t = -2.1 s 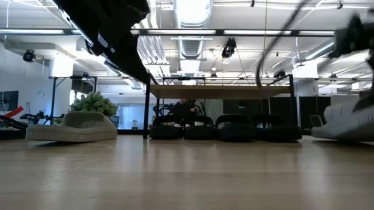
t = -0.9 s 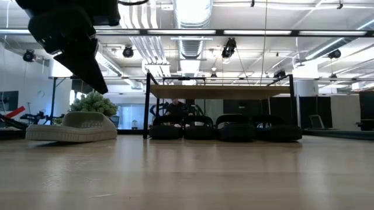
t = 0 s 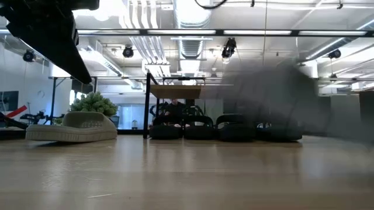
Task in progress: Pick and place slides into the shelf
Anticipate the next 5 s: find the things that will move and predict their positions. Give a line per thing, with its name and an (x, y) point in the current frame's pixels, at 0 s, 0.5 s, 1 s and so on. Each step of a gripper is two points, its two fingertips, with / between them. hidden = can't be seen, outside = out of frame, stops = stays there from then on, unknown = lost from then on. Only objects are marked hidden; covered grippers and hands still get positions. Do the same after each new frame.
light grey slide: (298, 106) (290, 137) (289, 139) (291, 142) (291, 142) (292, 142) (292, 142) (292, 142) (290, 140) (255, 103) (221, 66)
robot's left gripper: (84, 79)/(84, 79) (114, 77)/(114, 77) (183, 119)/(183, 119) (195, 133)/(195, 133) (173, 139)/(173, 139) (198, 139)/(198, 139) (140, 70)/(140, 70) (119, 39)/(119, 39) (121, 38)/(121, 38) (121, 37)/(121, 37) (127, 17)/(127, 17)
robot's right gripper: outside outside outside/(337, 9) (302, 38)/(289, 34) (307, 25)/(291, 26) (291, 25)/(275, 27) (285, 65)/(270, 62) (263, 104)/(248, 93) (259, 120)/(250, 108) (232, 96)/(232, 95) (208, 26)/(208, 26)

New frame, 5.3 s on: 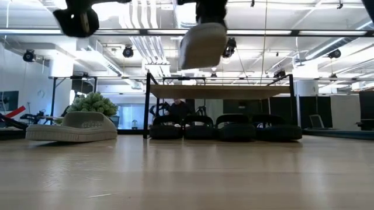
light grey slide: (203, 46) (192, 58) (180, 69) (172, 76) (169, 75) (171, 76) stops
robot's left gripper: outside outside (131, 4)/(131, 4) (131, 4)/(131, 4) (130, 8)/(130, 8) (130, 8)/(130, 8) (130, 8)/(130, 8) (129, 10)/(129, 10) (129, 10)/(129, 10) (129, 9)/(129, 9) (123, 18)/(123, 18)
robot's right gripper: (200, 42)/(200, 42) (197, 52)/(197, 52) (181, 67)/(181, 66) (175, 78)/(175, 78) (171, 77)/(171, 77) (174, 78)/(174, 78) (175, 78)/(175, 77) (175, 80)/(177, 77) (174, 77)/(176, 74) (176, 78)/(179, 73) (179, 59)/(182, 56)

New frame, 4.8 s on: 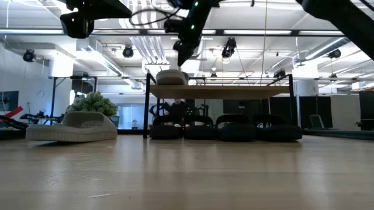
light grey slide: (74, 128) (74, 128) (74, 128) (74, 128) (74, 128) (75, 127) (76, 126) (82, 71) (148, 8) (199, 21) (207, 57)
robot's left gripper: (129, 9)/(129, 9) (79, 74)/(79, 74) (85, 86)/(85, 90) (79, 100)/(78, 109) (77, 111)/(78, 120) (91, 115)/(92, 124) (93, 122)/(93, 123) (100, 87)/(100, 87) outside (195, 23)/(195, 23) (205, 56)/(205, 56)
robot's right gripper: (178, 66)/(181, 62) (189, 50)/(190, 46) outside outside outside outside outside outside outside outside outside

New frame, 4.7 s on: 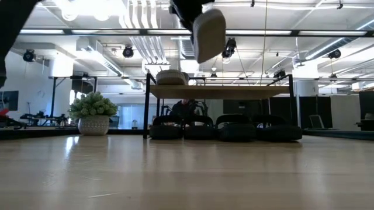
light grey slide: (209, 36) (206, 71) (205, 73) (204, 74) (203, 76) stops
robot's left gripper: (202, 36)/(202, 36) (204, 65)/(204, 65) (202, 69)/(202, 69) (202, 73)/(203, 74) (200, 73)/(201, 75) (201, 73)/(203, 76) (198, 72)/(201, 77) (198, 65)/(202, 71) (195, 75)/(199, 80) (195, 71)/(199, 75) (199, 44)/(204, 42)

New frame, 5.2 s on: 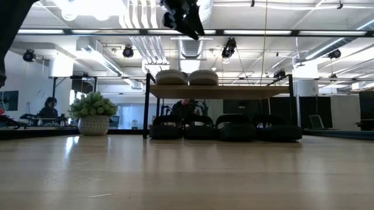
robot's left gripper: (198, 37)/(203, 33) (190, 35)/(193, 27) (160, 32)/(160, 32) (141, 41)/(141, 41) (139, 44)/(139, 44) (141, 48)/(141, 48) (142, 49)/(142, 49) (143, 49)/(143, 49) stops
robot's right gripper: outside (275, 1)/(286, 7) (252, 30)/(253, 31) (221, 63)/(222, 63) (209, 74)/(209, 74) (243, 76)/(243, 76) (255, 113)/(256, 113) (251, 127)/(252, 127) (241, 132)/(241, 132) (241, 135)/(242, 136) (238, 132)/(238, 132)

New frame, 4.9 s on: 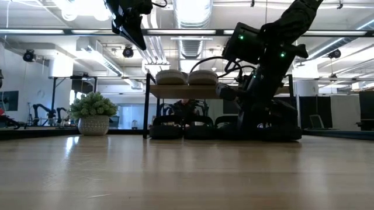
black slide: (276, 130) (276, 130) (276, 130) (270, 129) (265, 128) stops
robot's left gripper: (146, 47)/(146, 47) (146, 47)/(146, 47) (146, 47)/(146, 47) (146, 48)/(146, 48) (146, 47)/(146, 47) (146, 48)/(146, 48) (152, 54)/(152, 54) (165, 15)/(165, 15) outside outside (110, 2)/(110, 2)
robot's right gripper: (238, 132)/(238, 133) (239, 115)/(239, 115) (288, 123)/(288, 123) (289, 138)/(289, 138) (275, 131)/(276, 131) (265, 124)/(266, 124) (288, 87)/(288, 87) (273, 15)/(273, 16) outside outside outside

